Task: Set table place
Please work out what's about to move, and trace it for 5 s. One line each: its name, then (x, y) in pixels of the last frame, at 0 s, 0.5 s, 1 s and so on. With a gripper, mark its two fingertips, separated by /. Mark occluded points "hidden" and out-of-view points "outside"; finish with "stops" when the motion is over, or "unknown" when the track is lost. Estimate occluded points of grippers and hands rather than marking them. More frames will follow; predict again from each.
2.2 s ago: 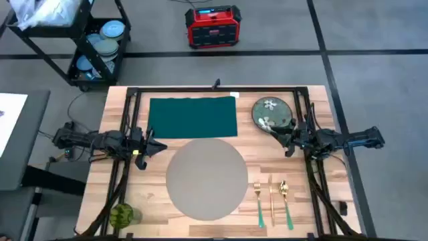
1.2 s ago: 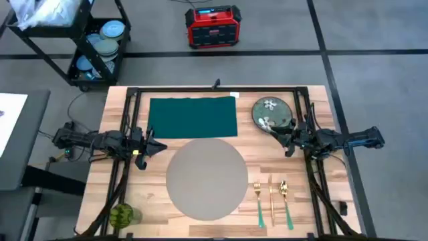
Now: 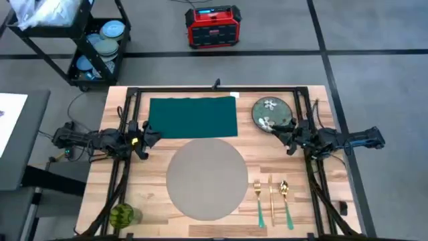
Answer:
left gripper: (162, 136)/(162, 134) (153, 112)/(153, 110) (156, 125)/(157, 118) (158, 129)/(159, 120) (160, 130)/(161, 121) (160, 131)/(162, 122) (158, 132)/(160, 123) (156, 133)/(159, 124) (156, 134)/(158, 125) (156, 132)/(158, 127) (157, 128)/(157, 125)
right gripper: (271, 132)/(272, 127) (292, 116)/(292, 110) (291, 125)/(288, 117) (288, 123)/(285, 114) (285, 118)/(281, 109) (283, 115)/(279, 106) stops

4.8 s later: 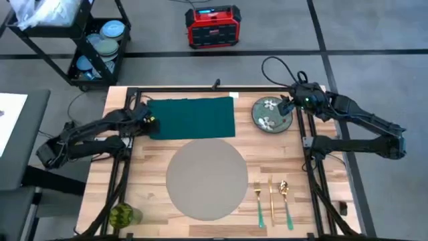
left gripper: (156, 131)/(157, 129) (157, 124)/(158, 121) (157, 120)/(158, 118) (157, 120)/(158, 117) (162, 118)/(163, 116) (178, 123)/(180, 120) (192, 121)/(193, 118) (196, 121)/(198, 118) (200, 120)/(202, 117) (196, 127)/(198, 124) (187, 132)/(188, 129)

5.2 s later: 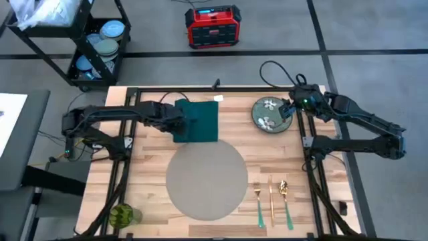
dark teal cloth napkin: (195, 121) (192, 121) (192, 122) (195, 122) (191, 122) (184, 123) (186, 123) (191, 122) (190, 122) (189, 122) (193, 122)
left gripper: (183, 132)/(184, 129) (175, 131)/(177, 128) (176, 128)/(178, 125) (192, 127)/(193, 125) (185, 129)/(187, 127) (162, 125)/(164, 122) (167, 125)/(169, 122) (184, 122)/(185, 119) (177, 122)/(177, 120) (169, 123)/(169, 120) (180, 113)/(179, 111)
right gripper: (283, 118)/(279, 108) (283, 118)/(279, 108) (283, 119)/(279, 109) (284, 119)/(280, 109) (283, 120)/(279, 110) (281, 122)/(277, 112) (276, 126)/(271, 117) (274, 128)/(269, 120) (274, 129)/(268, 121) stops

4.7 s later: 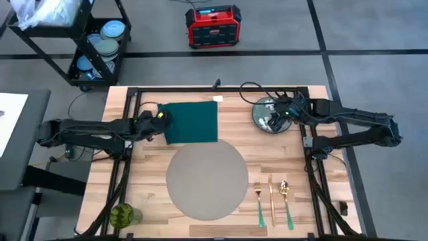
left gripper: (171, 120)/(170, 117) (184, 113)/(184, 110) (193, 120)/(193, 118) (199, 125)/(199, 123) (199, 127)/(199, 123) (201, 129)/(201, 124) (204, 133)/(205, 125) (205, 133)/(206, 125) (205, 130)/(208, 121) (204, 135)/(207, 126) (202, 132)/(205, 123)

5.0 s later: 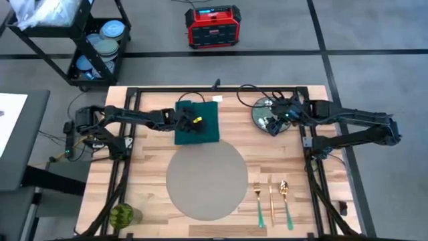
dark teal cloth napkin: (197, 123) (197, 123) (197, 123) (197, 123) (197, 123) (197, 122) (186, 121) (167, 110) (183, 88) (186, 100) (183, 120)
left gripper: (202, 132)/(205, 123) (194, 133)/(197, 124) (186, 134)/(188, 124) (186, 135)/(188, 126) (186, 133)/(187, 128) (187, 129)/(187, 127) (176, 119)/(175, 116) (155, 101)/(155, 99) (168, 83)/(168, 80) (171, 98)/(171, 96) (170, 123)/(169, 120)

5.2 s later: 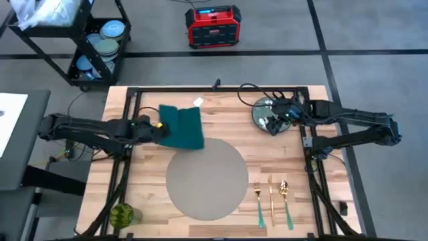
dark teal cloth napkin: (181, 128) (153, 110) (179, 102) (166, 125) (177, 103) (190, 99) (187, 117) (184, 128) (183, 129) (183, 129) (180, 131)
left gripper: (169, 133)/(169, 130) (143, 95)/(142, 92) (175, 100)/(174, 98) (160, 116)/(160, 113) (163, 99)/(163, 96) (171, 102)/(171, 99) (169, 126)/(169, 123) (168, 141)/(168, 138) (167, 142)/(167, 139) (167, 143)/(167, 140) (165, 146)/(165, 143)

